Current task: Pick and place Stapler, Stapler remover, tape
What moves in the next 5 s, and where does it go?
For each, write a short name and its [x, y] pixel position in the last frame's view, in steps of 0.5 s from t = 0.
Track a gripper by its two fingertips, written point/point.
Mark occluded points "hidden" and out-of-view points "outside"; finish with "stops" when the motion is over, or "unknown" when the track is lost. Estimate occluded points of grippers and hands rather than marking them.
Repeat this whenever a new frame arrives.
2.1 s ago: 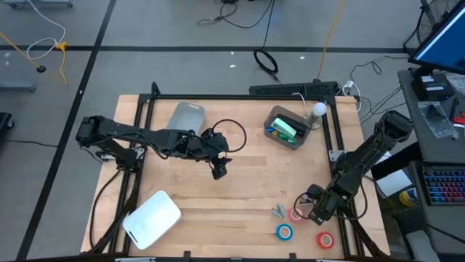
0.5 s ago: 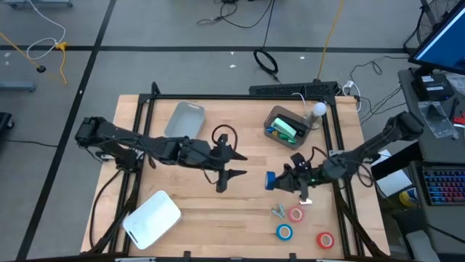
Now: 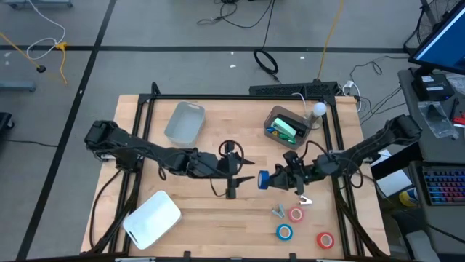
dark blue tape roll: [263, 180] [261, 172] [259, 175] [257, 172] [256, 172] [256, 172] [255, 172] [221, 153] hidden hidden [196, 118]
robot's left gripper: [255, 163]/[256, 176] [256, 163]/[257, 176] [257, 159]/[258, 171] [254, 162]/[255, 175] [256, 159]/[257, 171] [259, 162]/[259, 168] [255, 164]/[255, 166] [220, 147]/[220, 148] [187, 111]/[188, 112] [183, 112]/[183, 113] [189, 115]/[190, 116]
robot's right gripper: [263, 182]/[262, 182] [260, 175]/[259, 175] [257, 176]/[256, 175] [256, 173]/[256, 173] [256, 173]/[256, 173] [256, 173]/[256, 173] [257, 177]/[255, 176] stops

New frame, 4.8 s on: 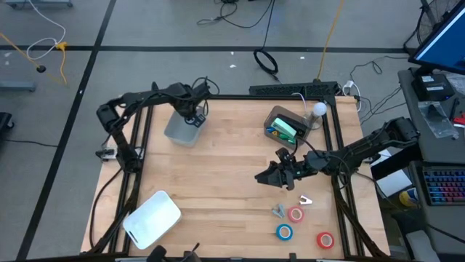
robot's left gripper: [186, 115]/[187, 116] [192, 114]/[193, 115] [191, 113]/[195, 116] [199, 114]/[203, 117] [226, 137]/[228, 143] [231, 151]/[232, 158] stops
robot's right gripper: [257, 180]/[255, 178] [257, 180]/[255, 178] [257, 180]/[255, 178] [273, 211]/[272, 210] [304, 230]/[307, 230] [320, 232]/[325, 231] [329, 236]/[333, 233] [327, 237]/[329, 232] stops

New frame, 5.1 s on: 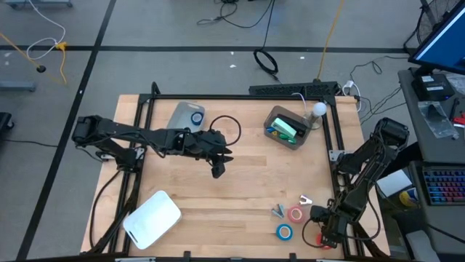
red tape roll: [324, 241] [324, 241] [324, 241] [324, 241] [324, 241] [324, 241] [324, 241] [324, 241] [324, 240] [323, 237] [310, 229]
robot's right gripper: [327, 234]/[328, 229] [328, 245]/[328, 240] [328, 248]/[331, 238] [325, 240]/[329, 230] [327, 238]/[330, 228] [328, 237]/[331, 227] [326, 238]/[329, 227] [325, 239]/[327, 229] [324, 236]/[327, 226] [325, 230]/[326, 227] [318, 235]/[318, 234]

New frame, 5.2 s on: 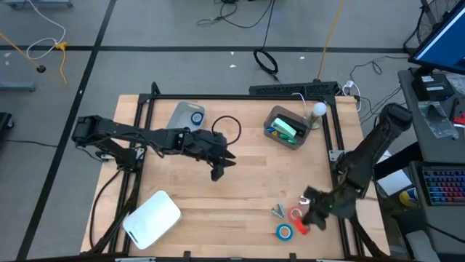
red tape roll: [302, 226] [279, 179] [265, 160] [261, 154] [259, 151] [257, 151] [255, 151] [250, 153] [225, 139] hidden hidden
robot's left gripper: [235, 158]/[236, 164] [246, 163]/[246, 170] [248, 157]/[248, 164] [248, 153]/[249, 159] [254, 153]/[255, 159] [254, 152]/[255, 159] [254, 156]/[254, 158] [254, 157]/[254, 159] [228, 145]/[229, 147] [197, 121]/[198, 122] [189, 113]/[190, 114]
robot's right gripper: [301, 224]/[301, 224] [276, 176]/[276, 175] [262, 152]/[262, 151] [258, 148]/[259, 147] [256, 147]/[256, 146] [253, 147]/[253, 146] [251, 148]/[251, 147] [250, 153]/[250, 149] [253, 162]/[253, 157] [254, 166]/[254, 161] [262, 173]/[260, 165]

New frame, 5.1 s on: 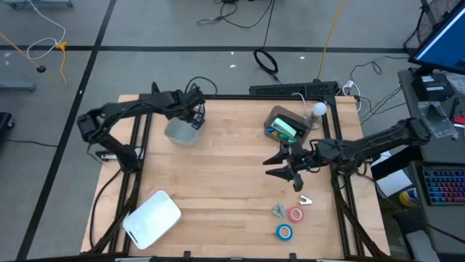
robot's left gripper: [189, 114]/[190, 115] [187, 117]/[188, 118] [190, 115]/[191, 115] [188, 114]/[189, 115] [188, 114]/[190, 115] [186, 112]/[190, 115] [198, 116]/[202, 118] [235, 147]/[236, 151] [244, 162]/[244, 167] stops
robot's right gripper: [266, 172]/[263, 164] [270, 170]/[268, 162] [270, 170]/[268, 162] [270, 170]/[268, 162] [270, 170]/[268, 162] [270, 170]/[268, 162] [270, 170]/[268, 162] [270, 169]/[268, 163] [273, 179]/[270, 173] [281, 195]/[278, 187] [300, 219]/[298, 210]

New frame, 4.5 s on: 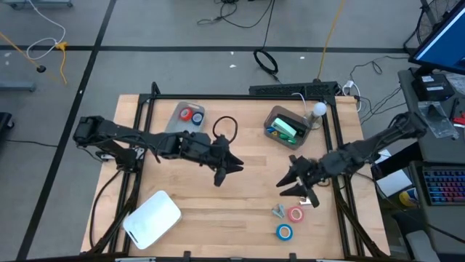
pink tape roll: [296, 214] [296, 214] hidden hidden hidden hidden hidden [265, 185] [254, 173] [250, 171] [249, 171]
robot's right gripper: [280, 194]/[277, 187] [299, 217]/[296, 209] [301, 226]/[298, 218] [300, 224]/[296, 217] [301, 220]/[299, 213] [301, 217]/[300, 215] [289, 217]/[288, 215] [264, 192]/[264, 191] [253, 178]/[253, 177] [247, 178]/[247, 176] [246, 174]/[246, 173]

